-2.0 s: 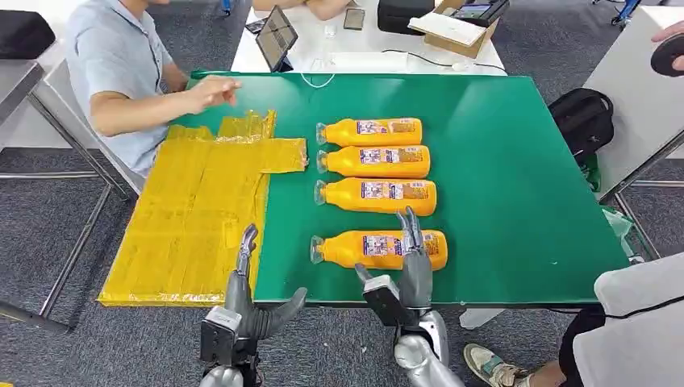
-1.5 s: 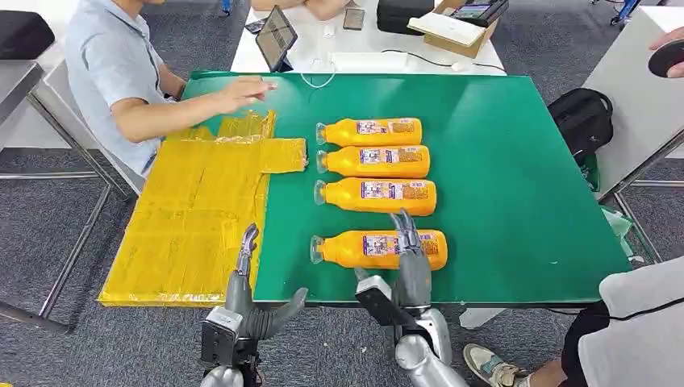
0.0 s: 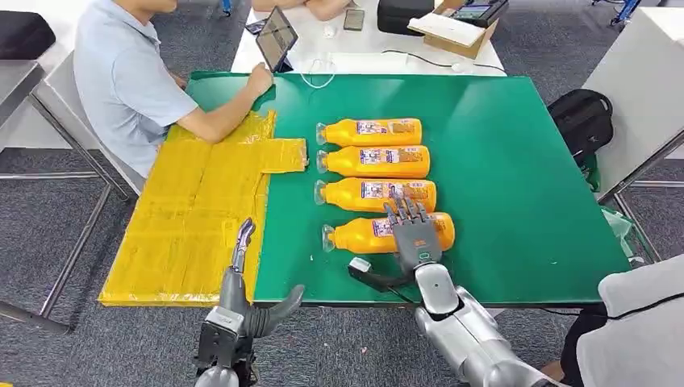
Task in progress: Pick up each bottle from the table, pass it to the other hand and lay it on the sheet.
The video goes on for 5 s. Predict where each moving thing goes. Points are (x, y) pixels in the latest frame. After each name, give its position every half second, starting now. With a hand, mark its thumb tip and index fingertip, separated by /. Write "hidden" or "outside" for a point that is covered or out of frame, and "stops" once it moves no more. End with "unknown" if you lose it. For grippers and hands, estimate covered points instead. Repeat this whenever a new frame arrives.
orange detergent bottle: (390, 234) (403, 230) (391, 224) (380, 215) (324, 229) (273, 251) (254, 269) (244, 260) (197, 249) (181, 228) (183, 223)
left robot hand: (300, 286)/(250, 219) (301, 286)/(252, 218) (296, 285)/(243, 220) (287, 283)/(240, 233) (302, 296)/(259, 246) (300, 303)/(260, 257) (301, 282)/(274, 232) (290, 269)/(262, 242) (235, 251)/(214, 233) (215, 233)/(169, 222) (218, 232)/(159, 220)
right robot hand: (369, 272)/(387, 204) (394, 265)/(411, 209) (396, 251)/(412, 211) (377, 246)/(404, 215) (325, 266)/(349, 228) (283, 285)/(298, 242) (280, 305)/(278, 246) (269, 314)/(273, 241) (307, 311)/(340, 224) (360, 300)/(404, 212) (376, 295)/(418, 210)
operator's left hand with red bracelet: outside outside outside outside outside outside outside (654, 166)/(631, 192) (611, 111)/(562, 134) (531, 97)/(491, 111) (513, 95)/(478, 111)

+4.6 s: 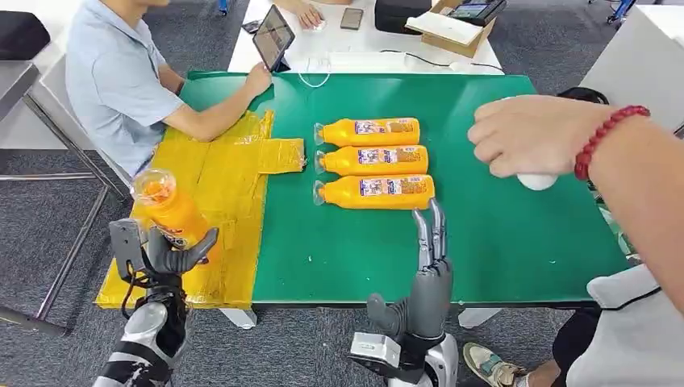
orange detergent bottle: (182, 222) (184, 223) (227, 229) (232, 234) (239, 233) (239, 233) (239, 233) (226, 226) (218, 200) (220, 164) (222, 128)
orange detergent bottle: (376, 192) (376, 192) (376, 192) (376, 192) (376, 192) (382, 198) (383, 224) (379, 241) (376, 240) (374, 235) (371, 231)
left robot hand: (216, 230)/(160, 219) (218, 233)/(158, 220) (233, 246)/(227, 205) (230, 254)/(240, 208) (265, 252)/(265, 193) (251, 254)/(226, 192) (227, 259)/(180, 191) (212, 261)/(143, 192) (224, 258)/(151, 187) (247, 256)/(183, 179) (271, 254)/(214, 171)
right robot hand: (373, 297)/(416, 211) (376, 295)/(419, 210) (347, 304)/(382, 213) (342, 301)/(372, 217) (340, 303)/(370, 218) (351, 306)/(384, 223) (357, 302)/(388, 230) (394, 284)/(414, 223) (414, 270)/(428, 215) (408, 263)/(421, 211) (402, 256)/(415, 207)
seated person's hand: (259, 68)/(266, 65) (259, 68)/(266, 65) (258, 71)/(265, 67) (261, 71)/(268, 67) (261, 61)/(263, 51) (314, 158)/(324, 164) (331, 217)/(344, 232) (292, 219)/(299, 235) (273, 197)/(278, 211) (282, 173)/(289, 183) (291, 148)/(300, 155)
operator's left hand with red bracelet: (511, 99)/(477, 111) (513, 94)/(479, 111) (545, 94)/(516, 113) (590, 71)/(558, 86) (615, 107)/(574, 118) outside outside outside outside outside outside
operator's right hand: outside outside outside outside outside outside (650, 46)/(626, 25) (607, 68)/(584, 49) (567, 94)/(545, 78) (548, 112)/(528, 99) (528, 131)/(510, 121)

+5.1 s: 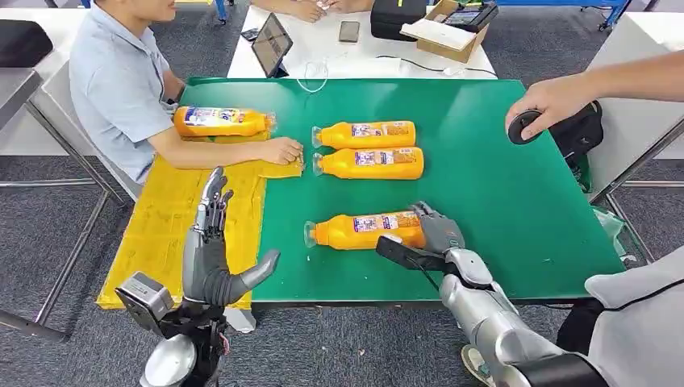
orange detergent bottle: (371, 230) (368, 231) (376, 219) (354, 218) (311, 234) (274, 259) (258, 260) (250, 252) (202, 248) (135, 232) (195, 223)
left robot hand: (276, 253)/(220, 169) (278, 256)/(224, 171) (268, 270)/(221, 214) (281, 296)/(242, 245) (298, 307)/(262, 243) (293, 294)/(255, 229) (284, 278)/(243, 240) (270, 267)/(229, 251) (231, 258)/(208, 227) (182, 236)/(118, 238) (218, 241)/(183, 207)
right robot hand: (401, 254)/(414, 206) (403, 254)/(411, 212) (397, 258)/(415, 220) (370, 266)/(393, 224) (334, 279)/(349, 231) (302, 299)/(302, 248) (274, 317)/(284, 254) (265, 322)/(284, 253) (316, 297)/(332, 241) (357, 285)/(377, 236) (351, 276)/(370, 225)
operator's left hand with red bracelet: outside outside outside outside outside outside outside outside outside (598, 113)/(555, 115) (522, 124)/(487, 129)
operator's right hand: (524, 135)/(507, 125) (561, 86)/(538, 88) (622, 59)/(588, 64) (665, 118)/(630, 130) (678, 182)/(647, 203) outside (675, 163)/(631, 192) (679, 133)/(623, 130) (672, 102)/(619, 88) (678, 88)/(645, 69) (677, 74)/(662, 94)

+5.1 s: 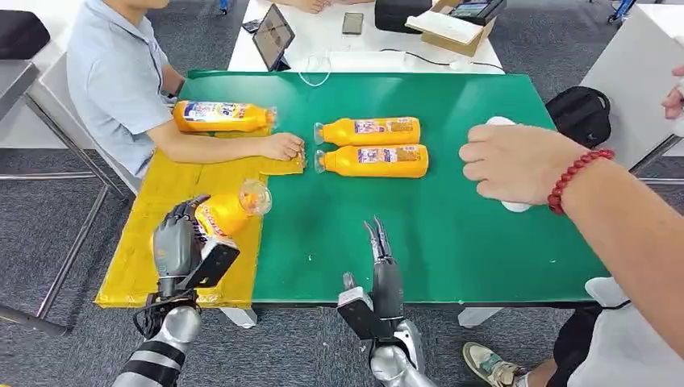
orange detergent bottle: (214, 222) (223, 229) (228, 229) (228, 229) (226, 225) (217, 208) (220, 142) stops
orange detergent bottle: (374, 161) (374, 161) (376, 164) (387, 186) (390, 239) (390, 236) (390, 232) (394, 226) (390, 221) (359, 210) (302, 232)
left robot hand: (230, 244)/(205, 198) (248, 244)/(230, 207) (254, 240)/(233, 196) (250, 225)/(198, 170) (197, 190)/(90, 144) (204, 203)/(98, 156) (219, 210)/(122, 155) (233, 214)/(149, 152) (247, 224)/(173, 160) (282, 273)/(233, 211) (297, 290)/(254, 234)
right robot hand: (347, 275)/(366, 222) (339, 275)/(355, 221) (339, 275)/(354, 222) (341, 275)/(357, 218) (352, 265)/(367, 203) (385, 267)/(399, 206) (388, 258)/(407, 203) (395, 249)/(410, 206) (394, 245)/(408, 206) (359, 246)/(383, 210) (310, 264)/(324, 215)
seated person's hand: (294, 139)/(303, 146) (294, 139)/(303, 146) (302, 141)/(312, 148) (338, 179)/(346, 193) (323, 220)/(330, 237) (270, 195)/(273, 210) (261, 145)/(268, 158) (281, 167)/(290, 173) stops
operator's left hand with red bracelet: (502, 127)/(470, 133) (526, 133)/(495, 143) (615, 86)/(561, 88) outside outside outside outside outside outside outside outside
operator's right hand: (677, 72)/(665, 102) (669, 72)/(659, 102) (676, 71)/(641, 82) (662, 80)/(635, 57) (627, 76)/(610, 55) (620, 92)/(609, 68) (628, 93)/(625, 65) (628, 85)/(624, 67) (657, 43)/(634, 56) outside outside

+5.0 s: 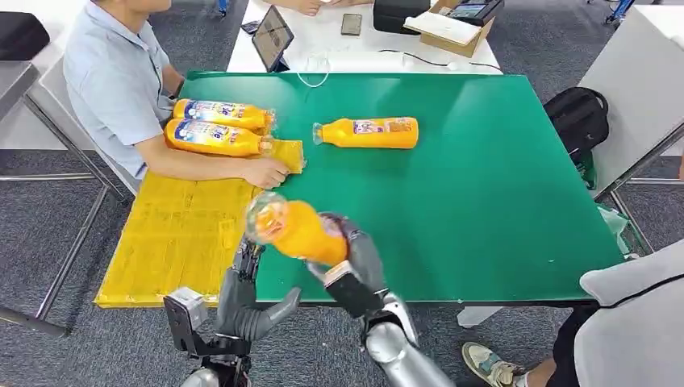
orange detergent bottle: (302, 232) (260, 274) (237, 260) (215, 246) (192, 232) (191, 221) (206, 223) (217, 232) (217, 232) (217, 232) (214, 220)
orange detergent bottle: (370, 133) (370, 133) (370, 133) (370, 133) (370, 133) (370, 133) (370, 133) (370, 133) (373, 142) (372, 190) (372, 229)
left robot hand: (297, 290)/(254, 234) (292, 285)/(248, 215) (269, 268)/(219, 219) (247, 251)/(190, 223) (224, 233)/(160, 227) (218, 234)/(192, 199) (238, 242)/(234, 196) (268, 239)/(250, 186) (249, 215)/(192, 172) (208, 230)/(130, 196) (181, 242)/(87, 213)
right robot hand: (310, 264)/(324, 215) (291, 303)/(278, 251) (301, 304)/(302, 238) (311, 306)/(326, 226) (321, 308)/(349, 213) (349, 292)/(369, 211) (345, 289)/(358, 212) (336, 293)/(348, 219) (340, 293)/(354, 221) (364, 278)/(383, 215) (388, 264)/(411, 208)
seated person's hand: (280, 165)/(289, 172) (280, 165)/(289, 172) (280, 165)/(289, 172) (281, 165)/(289, 171) (281, 165)/(290, 171) (281, 165)/(289, 172) (280, 166)/(289, 172) (292, 157)/(300, 166) (324, 132)/(329, 145) (297, 177)/(308, 191) (271, 204)/(285, 218)
operator's left hand with red bracelet: outside outside outside outside (631, 107)/(588, 115) (547, 100)/(507, 113) (557, 69)/(516, 87) (648, 9)/(566, 32) outside outside outside

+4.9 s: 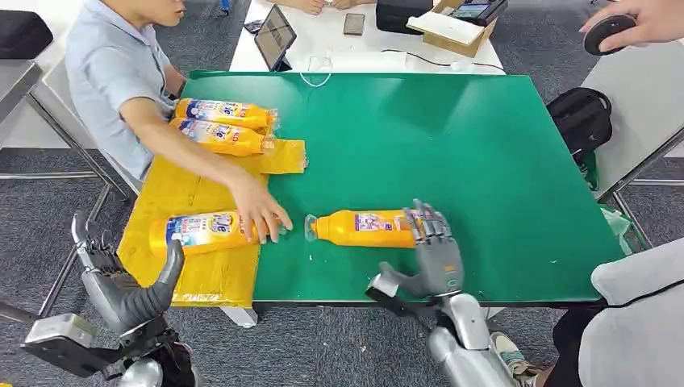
orange detergent bottle: (217, 232) (202, 170) stops
orange detergent bottle: (372, 229) (372, 229) (370, 224) (370, 224) (369, 224) (365, 219) (368, 202) (351, 194) (285, 225) (234, 260) (207, 270)
left robot hand: (175, 243)/(80, 215) (204, 241)/(115, 203) (227, 229)/(149, 184) (240, 229)/(174, 182) (255, 233)/(199, 182) (255, 235)/(195, 183) (261, 254)/(201, 205) (285, 289)/(240, 235) (298, 301)/(265, 238) (282, 293)/(254, 236) (264, 288)/(241, 242)
right robot hand: (383, 265)/(406, 210) (411, 258)/(432, 202) (393, 248)/(406, 192) (391, 245)/(404, 195) (391, 242)/(402, 200) (390, 243)/(400, 207) (382, 238)/(402, 207) (351, 242)/(387, 206) (306, 273)/(329, 224) (282, 299)/(279, 243) (265, 323)/(271, 258)
seated person's hand: (275, 214)/(291, 228) (255, 165)/(261, 180) (141, 101)/(144, 110) (143, 124)/(150, 133) (146, 132)/(155, 140) (149, 133)/(157, 143) (149, 133)/(158, 142) stops
operator's right hand: (602, 46)/(582, 29) (556, 71)/(528, 57) (545, 109)/(516, 94) (536, 134)/(516, 119) (538, 122)/(519, 112) (601, 64)/(580, 74) (673, 21)/(656, 47) outside outside outside outside

